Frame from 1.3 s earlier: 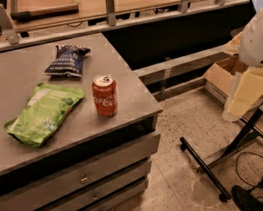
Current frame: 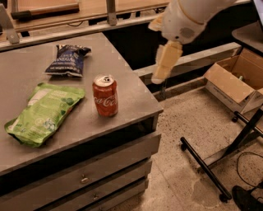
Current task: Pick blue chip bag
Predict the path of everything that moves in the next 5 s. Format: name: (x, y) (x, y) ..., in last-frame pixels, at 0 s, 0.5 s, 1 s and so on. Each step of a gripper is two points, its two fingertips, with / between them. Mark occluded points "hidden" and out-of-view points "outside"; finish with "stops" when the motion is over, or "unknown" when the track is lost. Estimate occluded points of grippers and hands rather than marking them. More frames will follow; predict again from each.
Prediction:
green chip bag: (44, 113) (44, 113) (44, 113) (44, 113) (44, 113) (44, 113) (44, 113) (44, 113) (44, 114) (50, 108) (55, 102)
robot gripper: (157, 81)/(150, 26) (132, 69)/(125, 16) (108, 57)/(100, 5) (82, 65)/(77, 17) (65, 77)/(63, 31) (62, 82)/(63, 39) (63, 87)/(68, 46) (64, 91)/(75, 53) (63, 93)/(76, 59) (63, 88)/(70, 68) (63, 83)/(65, 78)

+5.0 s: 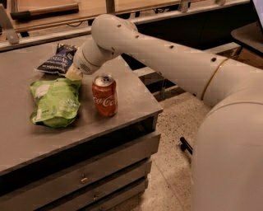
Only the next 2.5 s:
blue chip bag: (63, 61) (62, 60) (58, 59) (52, 52) (52, 42) (54, 30)
robot gripper: (63, 83)/(65, 78) (61, 79)/(62, 75) (55, 69)/(56, 66) (49, 50)/(50, 46) (48, 25)/(48, 21) outside

